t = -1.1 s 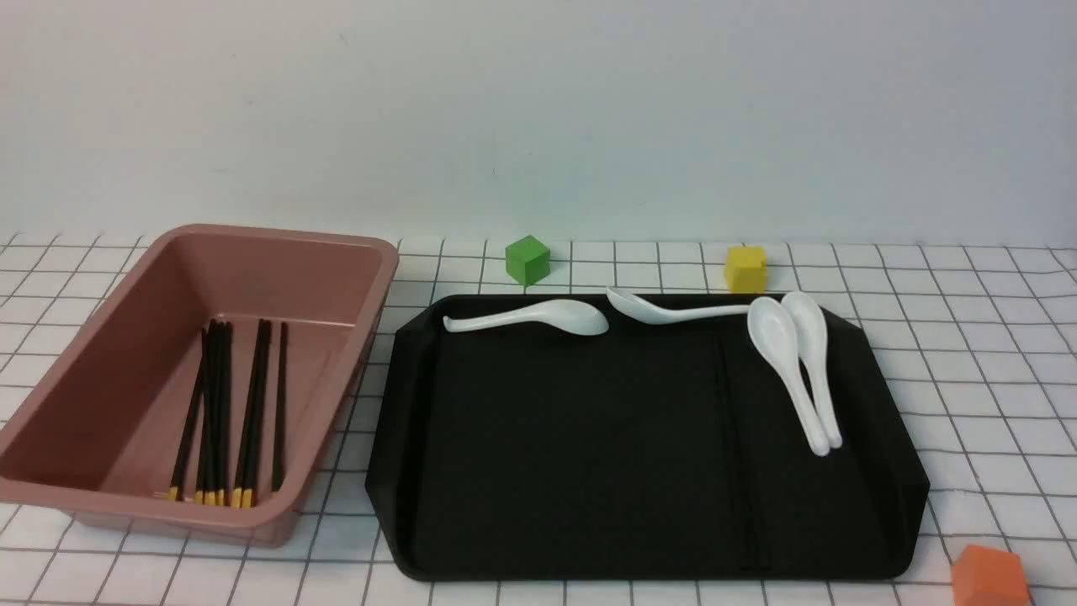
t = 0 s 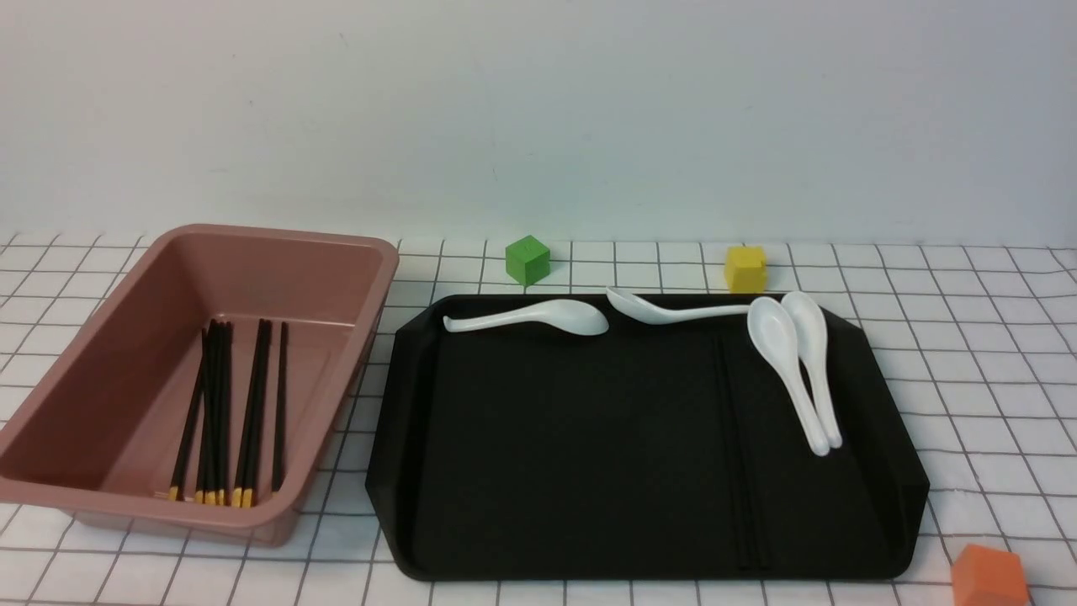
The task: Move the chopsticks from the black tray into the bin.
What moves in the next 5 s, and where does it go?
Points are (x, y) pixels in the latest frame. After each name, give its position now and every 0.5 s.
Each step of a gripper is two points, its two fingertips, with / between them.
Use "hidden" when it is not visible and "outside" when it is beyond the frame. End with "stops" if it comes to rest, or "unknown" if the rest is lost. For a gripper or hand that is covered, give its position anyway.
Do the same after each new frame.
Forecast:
black chopsticks: (739, 448) (739, 448) (739, 448) (739, 448) (739, 448) (739, 448) (739, 448) (509, 270) (380, 263) (318, 342) (264, 411)
robot's right gripper: outside outside outside outside (798, 573)/(807, 573) (740, 498)/(782, 498) (754, 527)/(770, 527) (587, 339)/(604, 343) (252, 369)/(280, 370) (408, 238)/(409, 238) (779, 224)/(779, 224)

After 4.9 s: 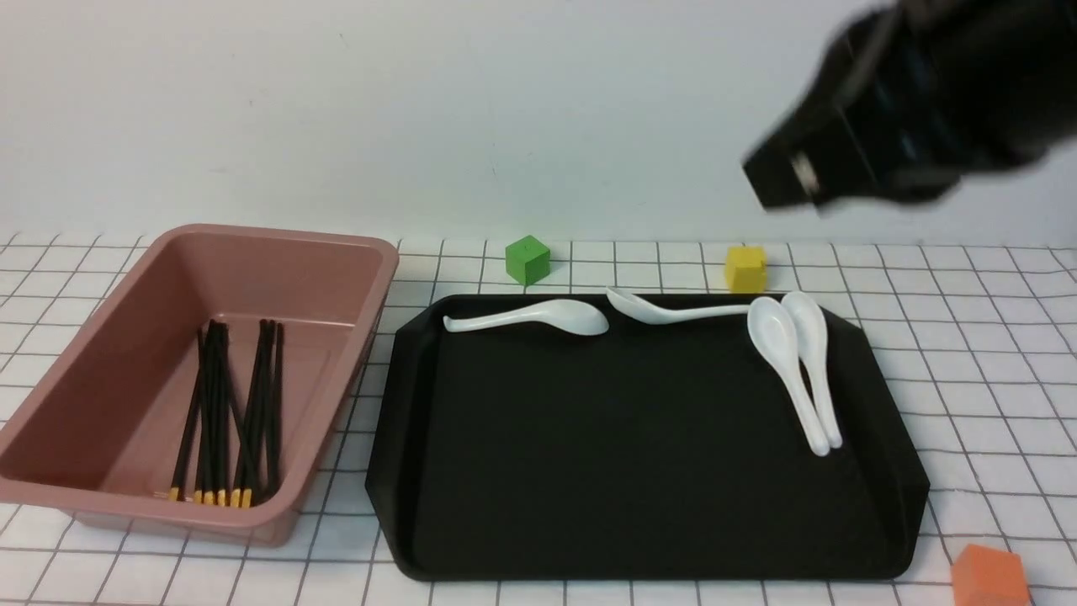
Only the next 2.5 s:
robot's right gripper: (761, 169)/(762, 169) (819, 391)/(821, 390) (826, 516)/(828, 514) (919, 488)/(924, 486) outside outside

